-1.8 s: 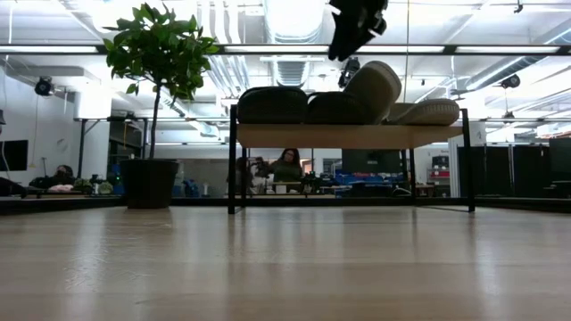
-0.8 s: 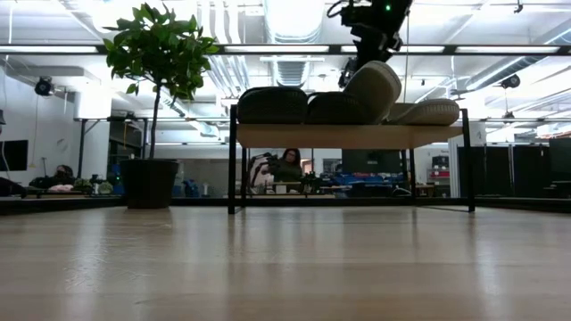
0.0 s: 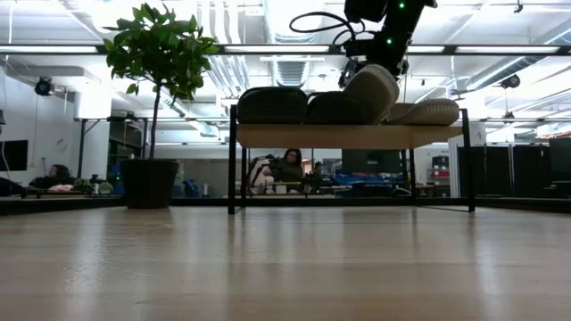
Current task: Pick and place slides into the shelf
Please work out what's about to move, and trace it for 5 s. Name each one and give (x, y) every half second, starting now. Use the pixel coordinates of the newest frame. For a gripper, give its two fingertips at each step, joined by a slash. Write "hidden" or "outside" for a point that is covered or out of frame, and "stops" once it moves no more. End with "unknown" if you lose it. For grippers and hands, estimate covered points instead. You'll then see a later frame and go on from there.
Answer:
white slide sandal: (365, 95) (382, 96) (395, 97) (394, 97) (396, 93) (394, 95) (393, 101) stops
white slide sandal: (418, 114) (426, 112) (438, 114) stops
wooden shelf with black legs: (352, 153) (362, 153) (374, 153) stops
black slide sandal: (272, 105) (285, 105) (298, 106) stops
black slide sandal: (337, 109) (349, 108) (363, 109) stops
robot's right gripper: (366, 108)/(370, 106) (383, 105)/(383, 105) (391, 106)/(391, 106) (387, 114)/(387, 114) (384, 92)/(387, 90) (369, 42)/(377, 48) outside outside outside outside outside

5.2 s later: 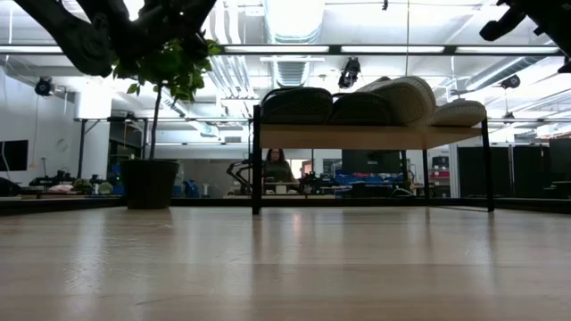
white slide sandal: (440, 115) (440, 115) (440, 115) (440, 115) (440, 115) (440, 115) (440, 115) (440, 115) (442, 115) (447, 120) (457, 132)
wooden shelf with black legs: (373, 153) (373, 153) (373, 153) (373, 153) (373, 153) (373, 153) (373, 153) (373, 153) (372, 153) (367, 154) (360, 154)
robot's left gripper: outside outside outside outside (173, 15)/(173, 15) (175, 66)/(175, 66) (178, 71)/(178, 71) (172, 87)/(172, 87) (171, 102)/(171, 102) (171, 102)/(171, 102) (170, 113)/(170, 113)
robot's right gripper: outside outside outside outside outside (440, 10)/(440, 10) (438, 11)/(438, 11) (439, 8)/(438, 8) (420, 65)/(420, 66) (434, 46)/(434, 46) (433, 106)/(433, 107)

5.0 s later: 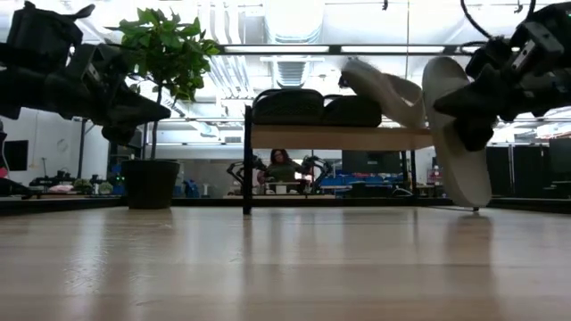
robot's left gripper: (170, 113)/(170, 113) (169, 108)/(169, 108) (167, 106)/(167, 106) (167, 112)/(167, 112) (168, 130)/(168, 130) (164, 158)/(164, 158) (156, 189)/(156, 189) (144, 216)/(144, 216) (157, 208)/(157, 208) (159, 215)/(159, 215) (164, 213)/(164, 213)
robot's right gripper: (433, 106)/(433, 107) (431, 93)/(431, 93) stops

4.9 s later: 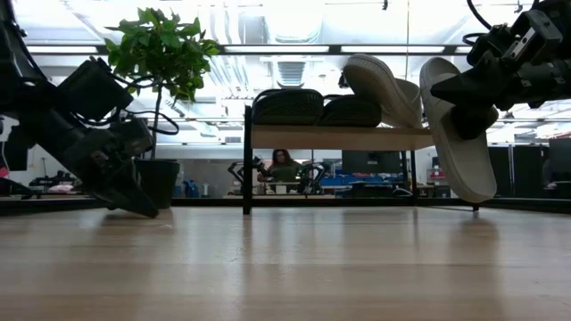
white slide sandal: (384, 92) (384, 92) (384, 92) (384, 92) (384, 92) (384, 92) (384, 92) (384, 92) (384, 93) (384, 94) (391, 104)
robot's left gripper: (159, 218)/(159, 218) (185, 167)/(185, 167) (181, 102)/(181, 102) (172, 96)/(172, 96) (164, 97)/(164, 97) (161, 93)/(161, 93) (158, 96)/(158, 96) (157, 94)/(157, 94) stops
robot's right gripper: (430, 92)/(430, 92) (430, 92)/(430, 92) (430, 92)/(429, 92) (429, 92)/(429, 92) (429, 92)/(429, 92) (429, 92)/(429, 92) (429, 92)/(429, 92) (429, 92)/(429, 92) (431, 104)/(431, 104) (431, 104)/(431, 104) (442, 36)/(442, 36)

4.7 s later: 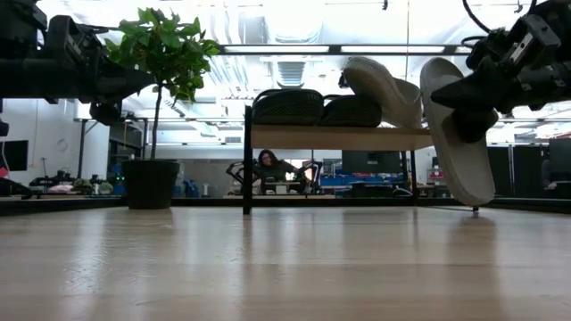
white slide sandal: (384, 94) (396, 111) (409, 128) (409, 128) (409, 128) (409, 128) (409, 128) (409, 128) (406, 130) (390, 130) (340, 165)
white slide sandal: (457, 132) (456, 124) (455, 117) (455, 116) (454, 115) (454, 115) (454, 115) (454, 115) (459, 121) (468, 122) (470, 105)
robot's left gripper: (156, 91)/(156, 91) (156, 92)/(156, 92) (156, 93)/(156, 93) (156, 96)/(156, 96) (156, 97)/(156, 97) (156, 96)/(156, 96) (156, 96)/(156, 96) (156, 96)/(156, 96) (157, 89)/(157, 89) (155, 57)/(155, 57) (153, 46)/(153, 46)
robot's right gripper: (430, 99)/(430, 99) (437, 69)/(437, 69) (434, 64)/(434, 64) (433, 63)/(433, 63) (433, 63)/(433, 63) (433, 63)/(433, 63) (433, 63)/(433, 63) (433, 63)/(433, 63) (433, 58)/(433, 58) (433, 33)/(433, 33) (438, 13)/(438, 13)

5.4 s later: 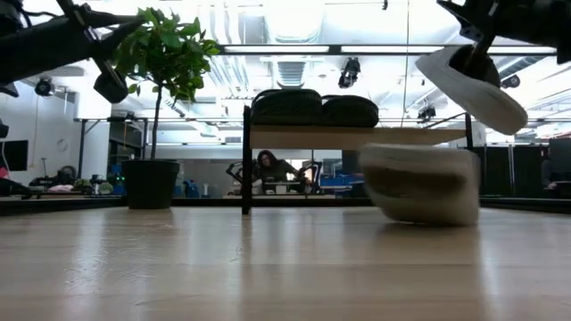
white slide sandal: (420, 185) (436, 195) stops
white slide sandal: (471, 88) (475, 64) (484, 27) (482, 3) (471, 2) hidden (484, 1) hidden hidden hidden hidden
robot's left gripper: (151, 27)/(151, 27) outside outside outside outside outside outside outside outside outside outside

